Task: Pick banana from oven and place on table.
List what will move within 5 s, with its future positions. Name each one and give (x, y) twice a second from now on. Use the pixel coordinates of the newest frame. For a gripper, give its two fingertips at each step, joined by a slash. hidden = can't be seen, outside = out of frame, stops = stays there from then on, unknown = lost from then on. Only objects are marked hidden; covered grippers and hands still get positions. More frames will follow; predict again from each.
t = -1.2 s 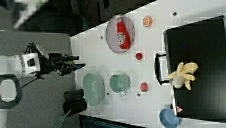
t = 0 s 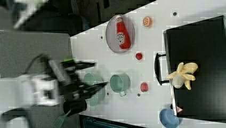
yellow plush peeled banana: (183, 75) (183, 75) (183, 75) (179, 72) (172, 67) (134, 64) (102, 61) (88, 59) (108, 66) (132, 74) (135, 72)
black robot gripper: (96, 64)/(108, 83) (132, 68)/(145, 86) (168, 72)/(181, 88) (175, 72)/(186, 84) (172, 71)/(180, 77) (132, 68)/(140, 73) (100, 65)/(107, 69) (88, 63)/(93, 65) (107, 69)/(113, 73) (123, 76)/(131, 81) (98, 75)/(107, 83)

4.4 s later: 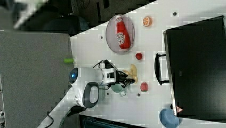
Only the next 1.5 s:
yellow plush peeled banana: (131, 74) (135, 72) (138, 70) (141, 69)
black robot gripper: (129, 76)/(135, 81) (103, 75)/(112, 83) (78, 74)/(89, 85) (56, 74)/(68, 86)

